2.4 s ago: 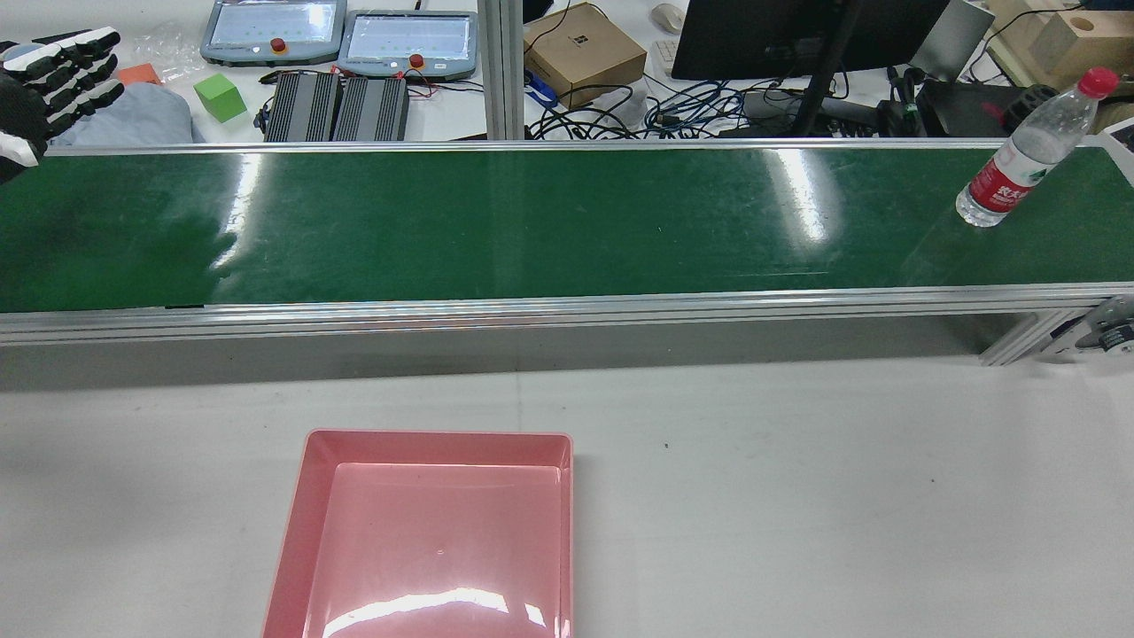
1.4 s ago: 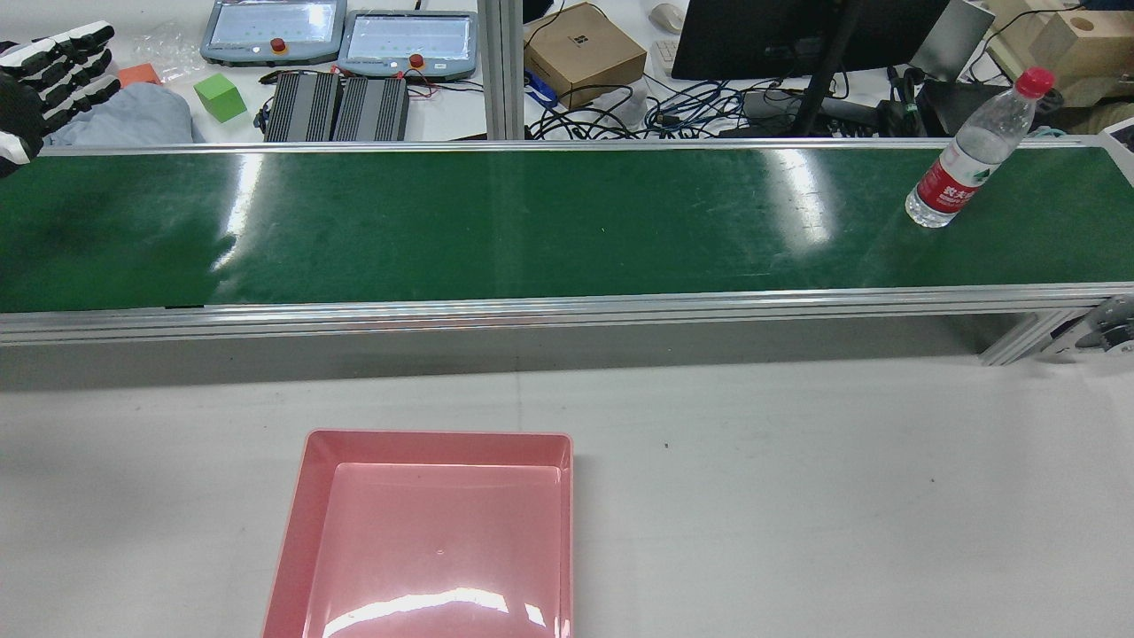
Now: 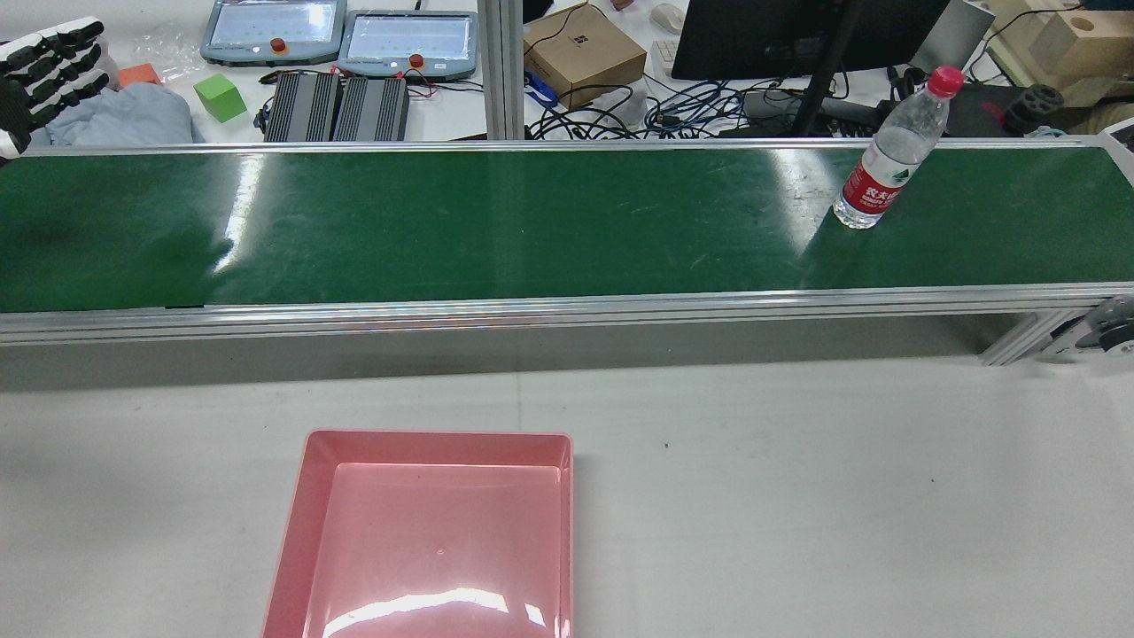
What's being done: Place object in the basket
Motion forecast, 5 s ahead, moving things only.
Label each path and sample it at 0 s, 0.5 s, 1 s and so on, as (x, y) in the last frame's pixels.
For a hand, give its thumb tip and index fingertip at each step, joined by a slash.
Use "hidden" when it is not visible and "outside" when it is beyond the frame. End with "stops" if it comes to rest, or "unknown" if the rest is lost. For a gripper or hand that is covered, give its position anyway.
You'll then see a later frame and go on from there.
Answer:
clear water bottle with red cap and label: (895, 151) (874, 151) (850, 151) (825, 151) (801, 151) (776, 151) (748, 151) (727, 151) (707, 151) (675, 151) (641, 151)

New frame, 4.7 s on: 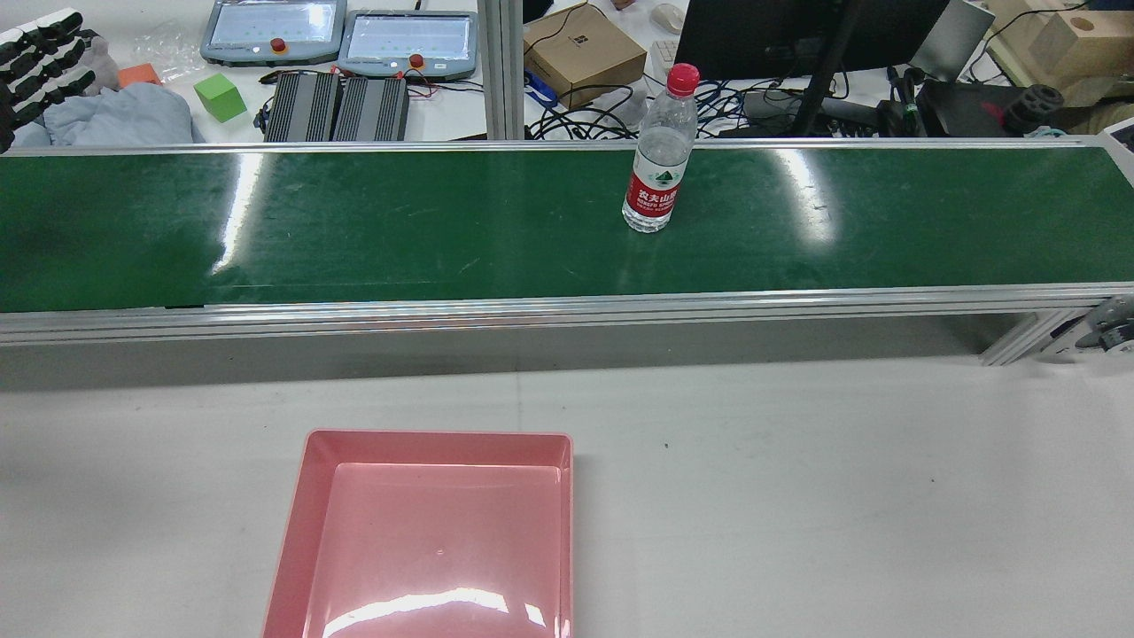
clear water bottle with red cap and label: (661, 151) (629, 151) (606, 151) (577, 151) (544, 151) (515, 151) (492, 151) (468, 151) (437, 152) (406, 152) (377, 152)
black and white robot hand: (0, 154)/(82, 18) (0, 156)/(82, 21) (2, 155)/(85, 21) (32, 160)/(111, 29) (125, 190)/(192, 64) (170, 194)/(228, 69) (174, 176)/(223, 48) (178, 160)/(218, 28) (185, 163)/(219, 19) (210, 171)/(242, 31) (240, 181)/(269, 47)

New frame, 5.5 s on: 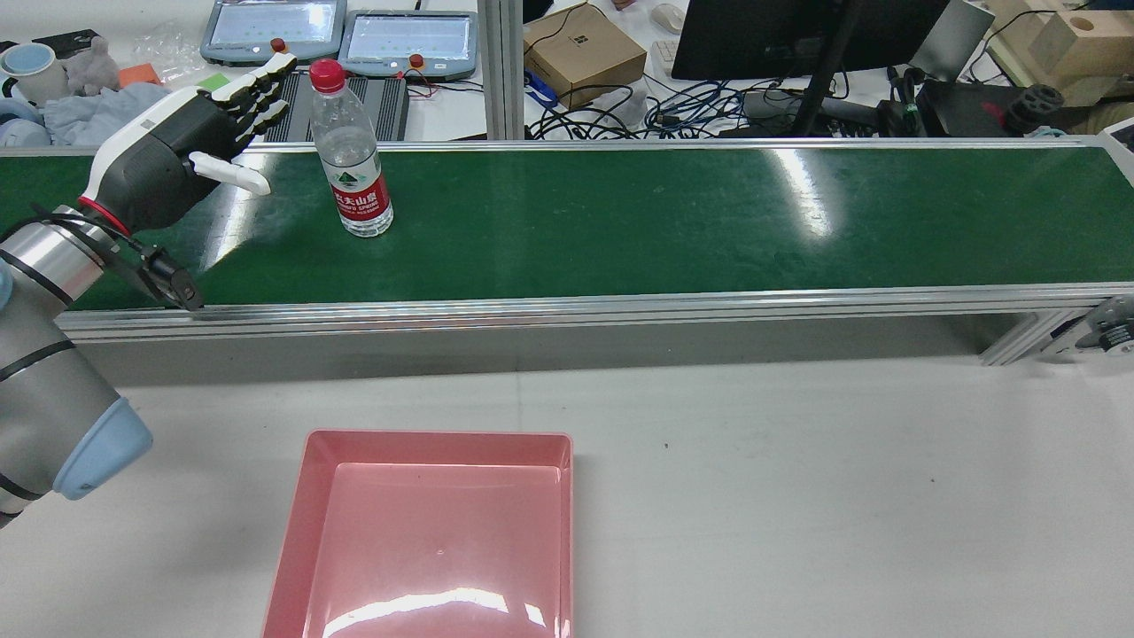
clear water bottle with red cap and label: (349, 152) (317, 152) (307, 161) (305, 163) (295, 151) (281, 181) (319, 264) (420, 394) (442, 417) (463, 446) (493, 512)
black and white robot hand: (268, 190)/(294, 62) (280, 198)/(310, 69) (315, 208)/(342, 112) (334, 202)/(351, 142) (325, 180)/(338, 133) (297, 215)/(332, 170) (324, 307)/(376, 251) (436, 459)/(489, 359) (432, 475)/(509, 344) (395, 473)/(512, 315) (392, 466)/(510, 312)

